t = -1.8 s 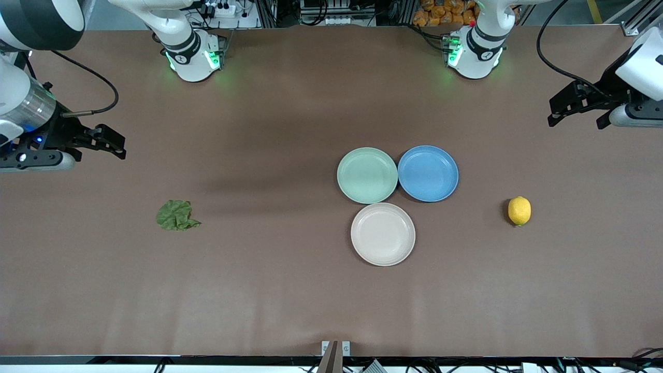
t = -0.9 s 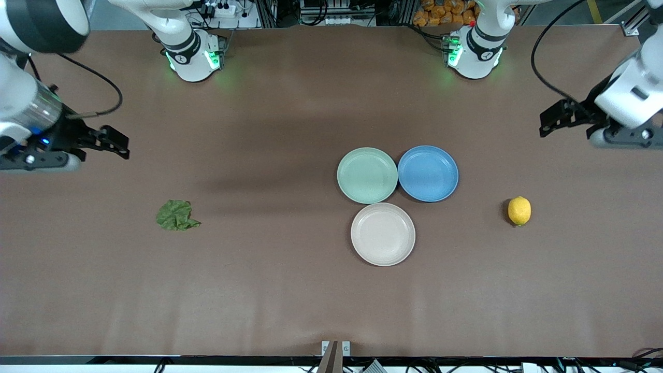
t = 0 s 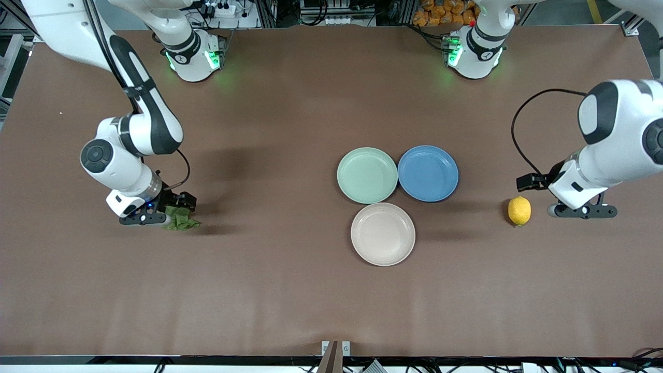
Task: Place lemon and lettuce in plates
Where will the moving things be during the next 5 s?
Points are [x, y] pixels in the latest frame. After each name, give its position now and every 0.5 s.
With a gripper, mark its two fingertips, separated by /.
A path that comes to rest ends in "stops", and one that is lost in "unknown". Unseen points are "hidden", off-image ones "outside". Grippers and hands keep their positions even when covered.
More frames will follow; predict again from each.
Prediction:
green lettuce leaf: [177, 216] [178, 216] [178, 217] [178, 217] [215, 201] [279, 184] [339, 166] [363, 159] [368, 159] stops
yellow lemon: [519, 211] [519, 211] [519, 211] [517, 211] [514, 211] [513, 212] [504, 226] [475, 233] [437, 235] [399, 237] [393, 238]
robot's left gripper: [520, 189]/[554, 190] [516, 199]/[547, 200] [513, 205]/[544, 207] [502, 209]/[530, 211] [497, 209]/[525, 212] [501, 212]/[520, 214] [499, 229]/[519, 231] [460, 237]/[480, 235] [414, 233]/[433, 227] [389, 243]/[405, 234] [378, 244]/[399, 232]
robot's right gripper: [164, 210]/[191, 209] [162, 219]/[187, 218] [168, 222]/[185, 221] [175, 222]/[176, 222] [205, 208]/[206, 208] [284, 185]/[285, 185] [342, 169]/[343, 170] [365, 157]/[372, 161] [347, 164]/[369, 178] [317, 174]/[343, 191] [231, 178]/[262, 195]

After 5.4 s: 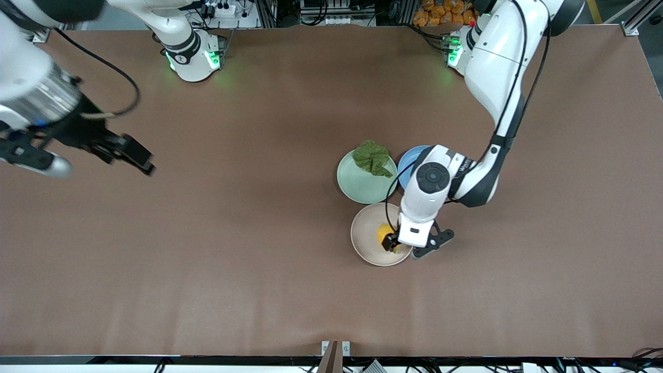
robot's left gripper: [389, 248]/[412, 235] [426, 251]/[447, 233] [443, 231]/[463, 213] [457, 211]/[478, 194] [469, 217]/[489, 200] [512, 219]/[532, 202] [520, 213]/[545, 198] [519, 186]/[546, 174] [526, 176]/[559, 169] [543, 143]/[584, 140] [549, 126]/[593, 126]
robot's right gripper: [116, 161]/[151, 172] [53, 147]/[94, 149] [58, 148]/[99, 147] [64, 148]/[106, 147] [61, 149]/[103, 147] [67, 151]/[109, 149] [46, 156]/[90, 155] stops

